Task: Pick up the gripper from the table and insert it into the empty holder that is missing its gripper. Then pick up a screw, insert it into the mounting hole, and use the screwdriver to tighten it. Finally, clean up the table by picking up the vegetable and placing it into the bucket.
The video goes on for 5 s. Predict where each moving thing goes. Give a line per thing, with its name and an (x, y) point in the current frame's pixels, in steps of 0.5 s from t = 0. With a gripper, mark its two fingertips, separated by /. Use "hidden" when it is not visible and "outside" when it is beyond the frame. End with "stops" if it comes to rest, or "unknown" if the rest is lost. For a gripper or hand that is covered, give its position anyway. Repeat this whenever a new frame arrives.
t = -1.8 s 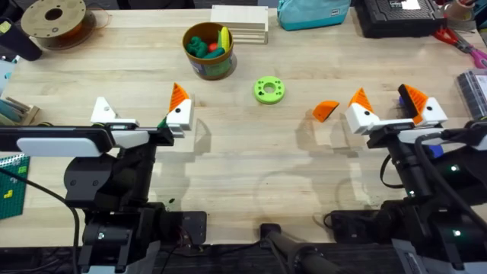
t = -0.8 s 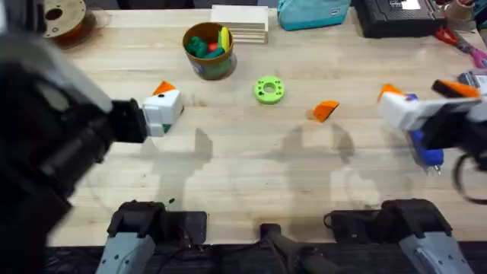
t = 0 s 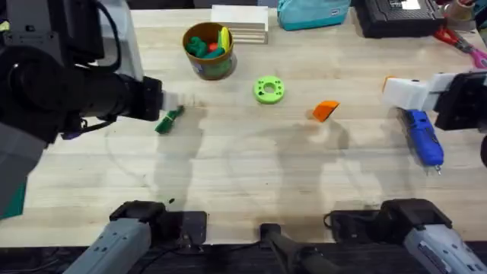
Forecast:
left gripper: (128, 99)/(178, 104) (194, 67)/(255, 94) (200, 69)/(266, 103) (195, 33)/(275, 88) (192, 81)/(265, 123) (196, 97)/(259, 133) (198, 101)/(258, 135) stops
right gripper: (387, 79)/(436, 78) (387, 79)/(436, 78) (387, 79)/(436, 78) (387, 79)/(436, 78) (387, 79)/(436, 78) (387, 79)/(436, 78) (387, 79)/(436, 78) (386, 79)/(435, 77) (360, 91)/(401, 82) (323, 112)/(347, 93) (321, 115)/(336, 100)

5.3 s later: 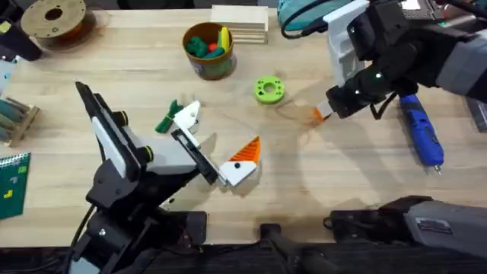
orange gripper finger piece: (326, 110) (324, 105) (295, 84) (236, 111) (221, 120) (221, 120) (218, 120) (212, 120) stops
left gripper: (198, 101)/(259, 135) (198, 101)/(259, 135) (198, 101)/(259, 135) (199, 102)/(260, 137) (203, 103)/(261, 141) (206, 106)/(263, 143) (206, 106)/(263, 142) (205, 107)/(262, 140) (203, 106)/(260, 138) (205, 107)/(261, 140) (208, 108)/(263, 143)
right gripper: (320, 116)/(330, 104) (321, 106)/(327, 102) (296, 81)/(301, 88) (237, 106)/(243, 114) (224, 114)/(231, 122) (224, 115)/(231, 123) (219, 114)/(226, 122) (212, 112)/(220, 121) stops

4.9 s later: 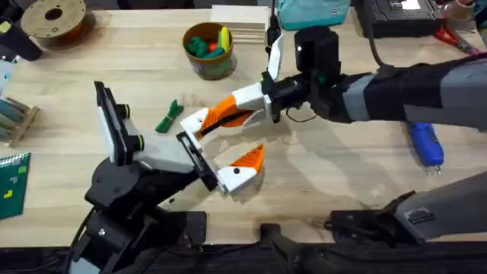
orange gripper finger piece: (212, 121) (212, 122) (212, 122) (217, 124) (221, 126) (225, 129) stops
left gripper: (208, 108)/(263, 143) (208, 108)/(263, 143) (208, 108)/(263, 143) (221, 114)/(266, 150) (235, 119)/(269, 156) (248, 125)/(272, 163) stops
right gripper: (212, 113)/(219, 123) (211, 113)/(218, 123) (211, 113)/(218, 123) (212, 113)/(221, 125) (212, 112)/(224, 128) (213, 112)/(227, 130) (231, 46)/(243, 70) (243, 78)/(261, 72) (256, 94)/(268, 87) (257, 94)/(266, 89) (259, 94)/(263, 91)

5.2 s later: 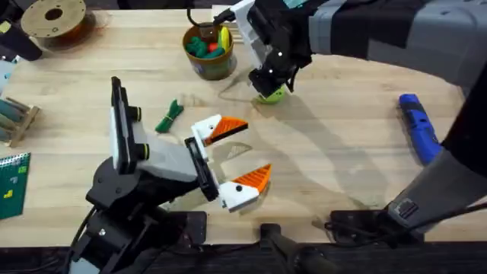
right gripper: (259, 94)/(263, 91) (259, 92)/(263, 89) (264, 78)/(267, 75) (226, 112)/(229, 109) (213, 125)/(216, 122) (210, 126)/(213, 123) stops

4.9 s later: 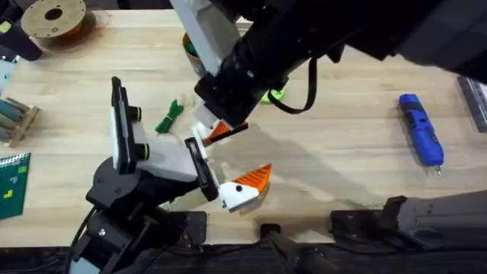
orange gripper finger piece: (225, 129) (225, 129) (225, 129) (225, 129) (225, 129) (225, 129) (225, 129) (229, 134) (236, 144) stops
small black screw: hidden hidden hidden hidden hidden hidden (212, 126) (214, 133) (219, 144) stops
left gripper: (248, 125)/(272, 163) (248, 125)/(272, 163) (248, 125)/(272, 163) (248, 125)/(272, 163) (248, 125)/(272, 163) (248, 125)/(272, 163) (248, 125)/(272, 163) (251, 130)/(268, 156) (257, 139)/(261, 145) stops
right gripper: (209, 124)/(212, 121) (209, 125)/(212, 122) (209, 126)/(212, 123) (209, 127)/(212, 124) (209, 128)/(213, 124) (202, 134)/(218, 118) (214, 138)/(242, 108) (247, 144)/(277, 111) (283, 155)/(311, 122) (322, 145)/(353, 121) (362, 129)/(398, 116)

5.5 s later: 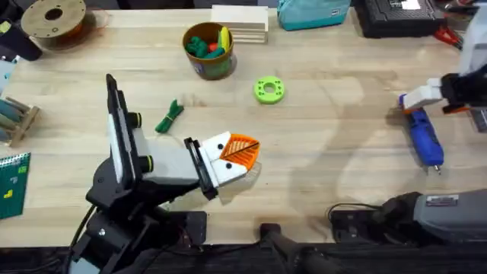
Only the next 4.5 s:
blue electric screwdriver: (422, 132) (422, 132) (421, 131) (419, 112) (416, 70) (342, 52) (263, 62) (240, 70) stops
right gripper: (403, 113)/(443, 111) (390, 117)/(430, 115) (396, 116)/(429, 115) (404, 96)/(431, 95) (407, 55)/(435, 46) (337, 38)/(363, 20) (252, 54)/(280, 24) (223, 72)/(248, 36) stops

